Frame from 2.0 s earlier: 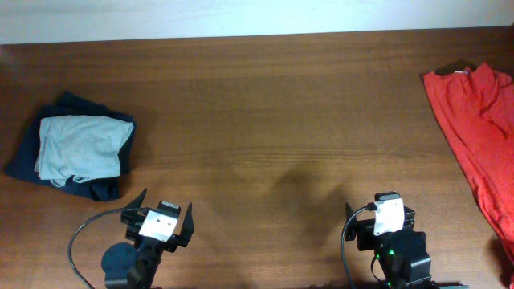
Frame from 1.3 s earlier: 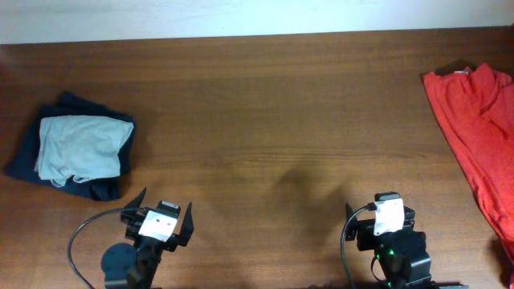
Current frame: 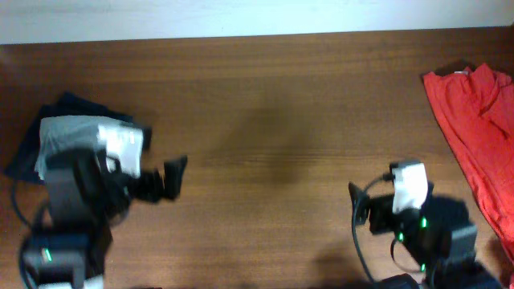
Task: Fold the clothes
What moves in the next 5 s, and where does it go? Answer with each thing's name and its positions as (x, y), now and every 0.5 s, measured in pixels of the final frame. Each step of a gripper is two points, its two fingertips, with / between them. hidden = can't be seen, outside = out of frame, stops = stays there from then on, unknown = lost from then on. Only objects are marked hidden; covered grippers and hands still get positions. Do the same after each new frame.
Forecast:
orange-red soccer T-shirt: (485, 141) (485, 141) (485, 141) (485, 141) (485, 141) (485, 141) (485, 141) (492, 132) (447, 133) (350, 143) (312, 147)
robot's left gripper: (141, 151)/(187, 162) (152, 129)/(193, 134) (154, 128)/(195, 134) (155, 132)/(195, 137) (155, 133)/(195, 138) (155, 133)/(195, 138) (155, 134)/(195, 139) (154, 132)/(195, 137) (141, 119)/(186, 127) (94, 132)/(153, 137) (90, 128)/(149, 131)
robot's right gripper: (350, 187)/(394, 177) (353, 157)/(394, 161) (454, 110)/(486, 137) (480, 90)/(505, 113) (480, 101)/(510, 119) (483, 107)/(508, 121) (493, 121)/(494, 121) (512, 49)/(512, 49) (357, 49)/(357, 49) (223, 116)/(224, 116) (209, 153)/(218, 148)

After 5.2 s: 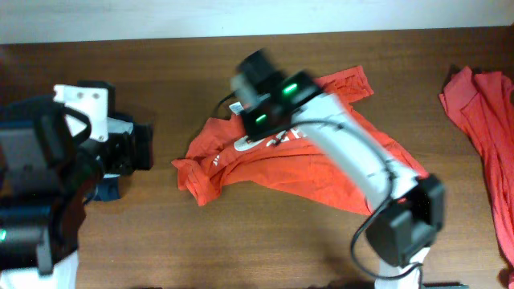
orange-red soccer T-shirt: (312, 148) (312, 148) (312, 148) (312, 148) (311, 148) (310, 152) (309, 161) (308, 165) (307, 165) (306, 164) (285, 160)
robot's left gripper: (99, 125)/(154, 128) (130, 115)/(175, 117) (139, 115)/(182, 117) (140, 114)/(183, 118) (140, 113)/(183, 117) (139, 109)/(183, 112) (139, 108)/(183, 112) (169, 94)/(208, 105) (215, 105)/(242, 122) (228, 117)/(233, 120) (186, 109)/(186, 109)
robot's right gripper: (247, 133)/(260, 128) (350, 126)/(373, 131) (348, 135)/(368, 139) (358, 140)/(359, 140) (377, 157)/(377, 157) (363, 219)/(363, 219) (345, 243)/(351, 243) (334, 211)/(349, 210) (329, 180)/(348, 181) (328, 179)/(348, 181) (332, 177)/(352, 179)

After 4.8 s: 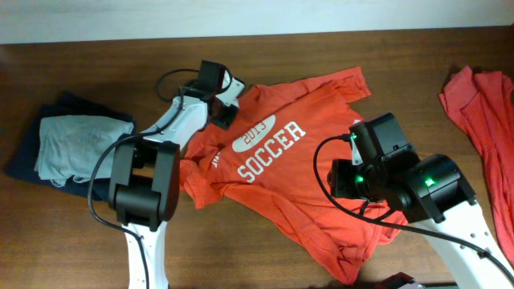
orange-red soccer T-shirt: (305, 164) (255, 153) (256, 153) (256, 153) (256, 153) (256, 153) (260, 153) (263, 154) (263, 154) (263, 154) (266, 147)
robot's left gripper: (223, 113)/(223, 113) (135, 117)/(135, 117) (142, 117)/(152, 115) (149, 110)/(161, 109) (157, 109)/(172, 108) (158, 108)/(174, 108) (158, 108)/(173, 108) (158, 106)/(173, 106) (158, 106)/(174, 106) (158, 109)/(174, 108) (158, 110)/(174, 111)
robot's right gripper: (329, 179)/(349, 180) (334, 169)/(360, 171) (371, 135)/(371, 135) (354, 141)/(369, 149) (352, 153)/(372, 162) (338, 172)/(356, 178) (346, 182)/(346, 182) (378, 186)/(392, 191) (381, 128)/(397, 135) (376, 125)/(383, 129) (399, 109)/(399, 109)

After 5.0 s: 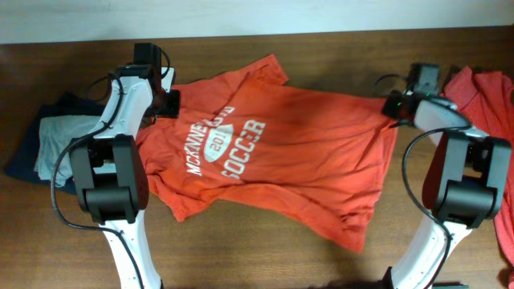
orange-red soccer T-shirt: (266, 147) (277, 141) (289, 134) (293, 132) stops
robot's left gripper: (158, 110)/(174, 111) (151, 94)/(172, 95) (158, 120)/(179, 120) (140, 131)/(167, 135) (208, 186)/(230, 196) (228, 213)/(246, 223) (229, 218)/(229, 218) (194, 177)/(194, 177) (189, 174)/(189, 174) (188, 173)/(188, 173) (184, 173)/(184, 173)
robot's right gripper: (399, 109)/(399, 109) (420, 48)/(450, 59) (387, 93)/(417, 107) (408, 86)/(451, 97) (403, 118)/(446, 137) (397, 121)/(438, 141) (402, 122)/(444, 142) (391, 140)/(431, 159) (358, 184)/(383, 201) (354, 198)/(369, 209) (364, 211)/(382, 221)

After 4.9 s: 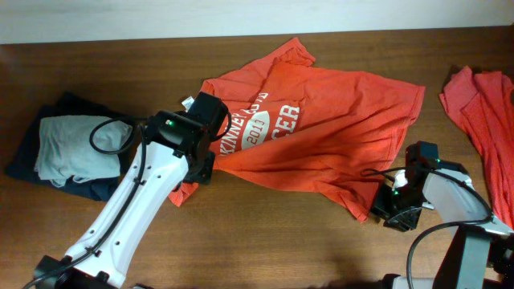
orange-red soccer T-shirt: (295, 129) (295, 129) (295, 129) (296, 133) (296, 136) (296, 137) (296, 137) (296, 137) (294, 130) (288, 128) (269, 150)
robot's left gripper: (184, 173)/(184, 173) (184, 173)/(184, 173) (184, 173)/(184, 173) (183, 174)/(183, 174) (176, 173)/(176, 173) (177, 171)/(177, 171) (177, 171)/(177, 171) (177, 171)/(177, 171) (170, 161)/(170, 161) (151, 138)/(151, 138) (125, 137)/(125, 137)
robot's right gripper: (368, 215)/(383, 224) (355, 197)/(370, 206) (357, 196)/(363, 200) (384, 218)/(385, 218) (375, 213)/(396, 226) (357, 217)/(376, 230) (355, 225)/(365, 233) (359, 233)/(359, 233) (389, 182)/(389, 182) (397, 172)/(397, 172) (433, 154)/(434, 154)

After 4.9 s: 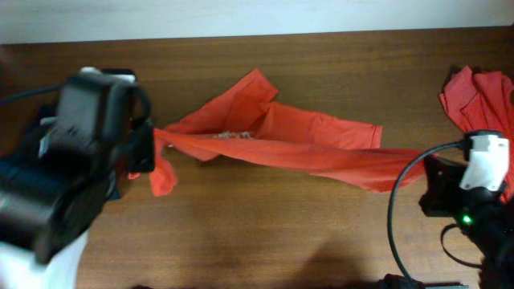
orange-red soccer T-shirt: (273, 138) (253, 196) (249, 233) (262, 204) (274, 175) (287, 146) stops
robot's left gripper: (133, 134)/(133, 134) (64, 168)/(64, 168) (27, 137)/(27, 137) (204, 42)/(204, 42) (211, 41)/(231, 50) (147, 31)/(189, 45) (128, 76)/(175, 82) (140, 170)/(174, 169) (185, 235)/(209, 229) (199, 224)/(211, 219) (195, 229)/(195, 229)
robot's right gripper: (425, 158)/(425, 158) (491, 174)/(492, 174) outside (454, 78)/(454, 79) (405, 61)/(420, 66) (414, 60)/(436, 67) (436, 93)/(470, 101) (424, 121)/(457, 131) (390, 158)/(416, 170) stops

